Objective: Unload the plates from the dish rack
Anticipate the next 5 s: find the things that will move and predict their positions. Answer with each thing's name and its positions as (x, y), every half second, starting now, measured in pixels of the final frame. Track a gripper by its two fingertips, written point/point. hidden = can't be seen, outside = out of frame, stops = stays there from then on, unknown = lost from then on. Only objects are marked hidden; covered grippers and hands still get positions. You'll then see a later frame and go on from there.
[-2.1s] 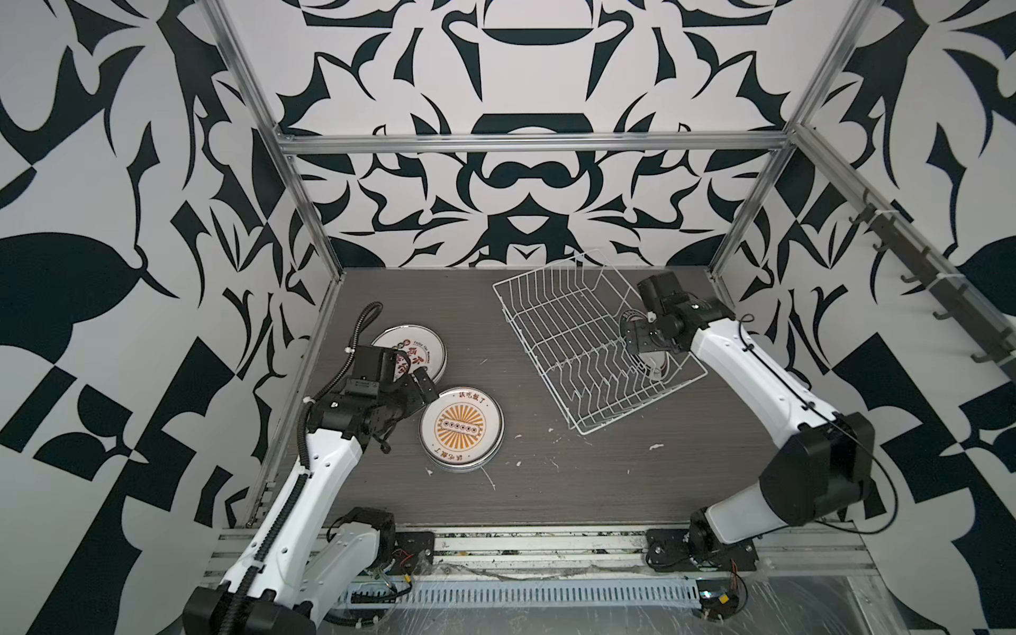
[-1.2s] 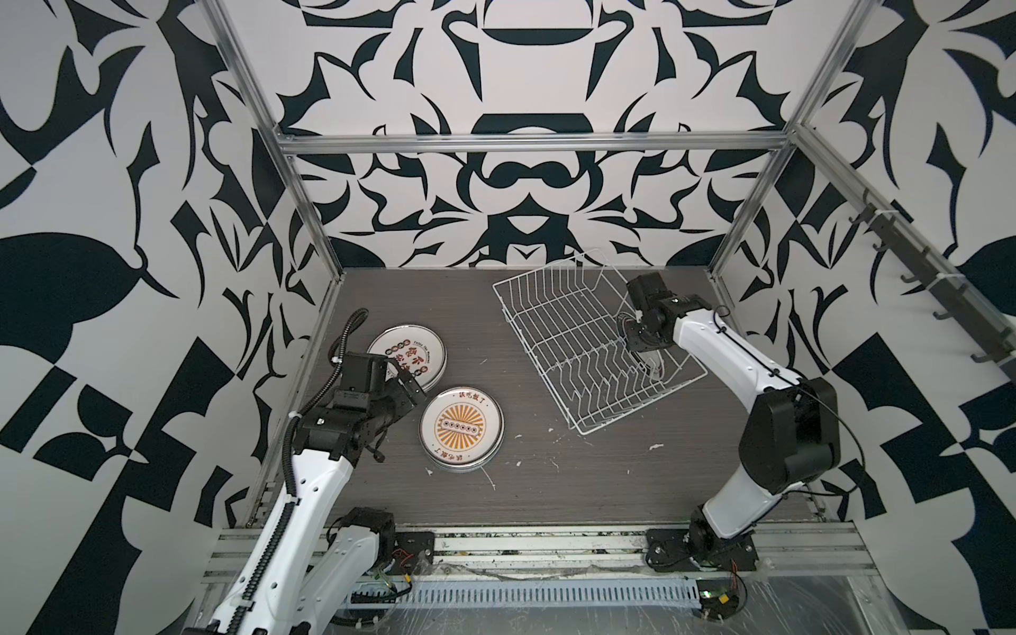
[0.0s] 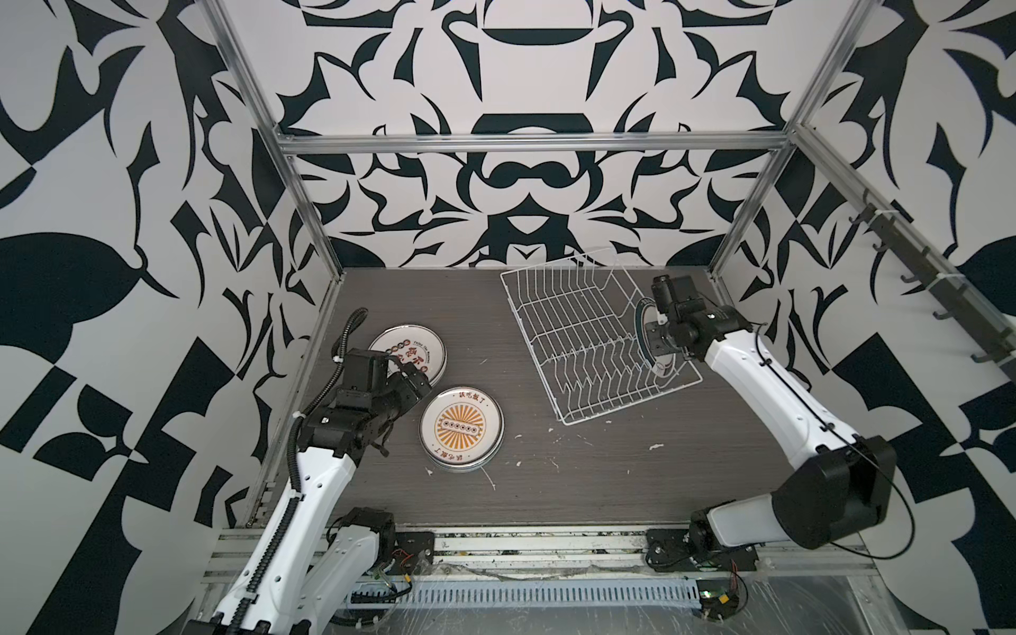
white plate with green and red rim: (656, 338) (652, 313) (602, 324) (544, 349) (494, 367) (483, 365) (473, 361) (464, 369) (454, 379) (445, 390) (445, 400)
robot's left gripper: (391, 406)/(425, 377) (406, 401)/(438, 373) (418, 394)/(448, 367) (430, 390)/(457, 365) (439, 390)/(461, 368) (447, 383)/(460, 370) (450, 377)/(454, 373) (450, 378)/(452, 376) (439, 383)/(442, 381) (422, 398)/(424, 395) (414, 412)/(416, 410)
robot's right gripper: (667, 336)/(670, 335) (670, 318)/(673, 318) (619, 337)/(621, 338) (566, 356)/(567, 358) (516, 372)/(517, 374) (502, 373)/(503, 375) (494, 371)/(495, 372) (487, 376)/(493, 385) (511, 362)/(534, 370) (571, 358)/(613, 364) (606, 359)/(652, 362)

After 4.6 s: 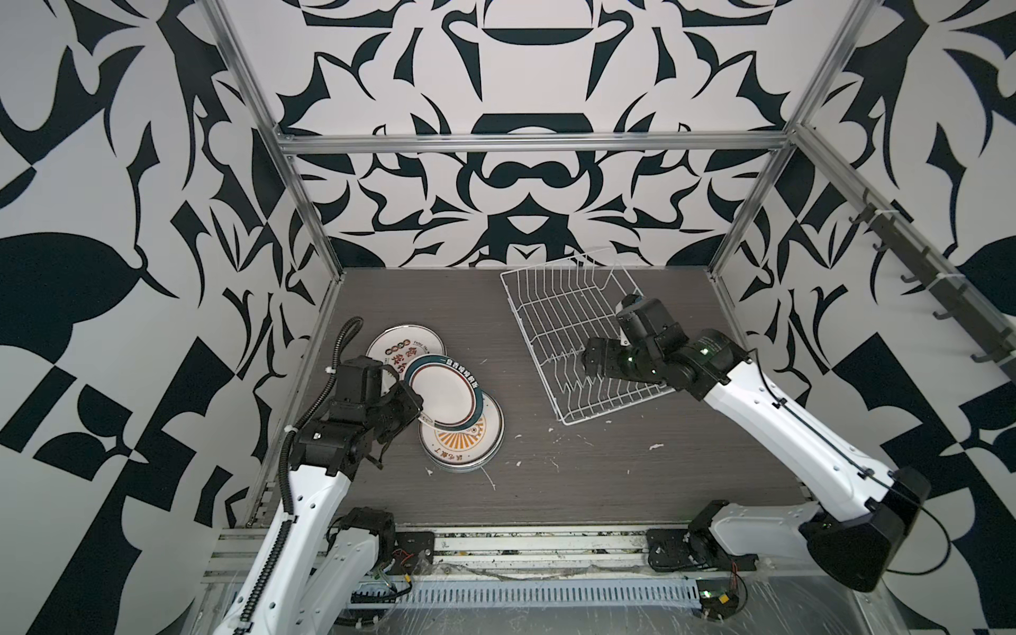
white plate with green and red rim: (443, 392) (445, 402) (447, 411) (449, 421) (451, 422) (454, 423) stops
robot's left gripper: (418, 401)/(421, 399) (414, 416)/(417, 414) (420, 432)/(422, 429) (425, 431)/(428, 428) (424, 437)/(432, 429) (424, 437)/(436, 424) (422, 441)/(439, 423) (416, 446)/(445, 415) (397, 421)/(429, 391) (362, 392)/(401, 369) (364, 370)/(406, 358)
robot's right gripper: (583, 358)/(626, 364) (606, 360)/(653, 361) (607, 360)/(654, 362) (605, 364)/(651, 366) (604, 368)/(650, 370) (606, 371)/(651, 374) (612, 375)/(657, 378) (613, 374)/(658, 378) (620, 362)/(666, 365) (648, 358)/(696, 360) (648, 358)/(693, 360)

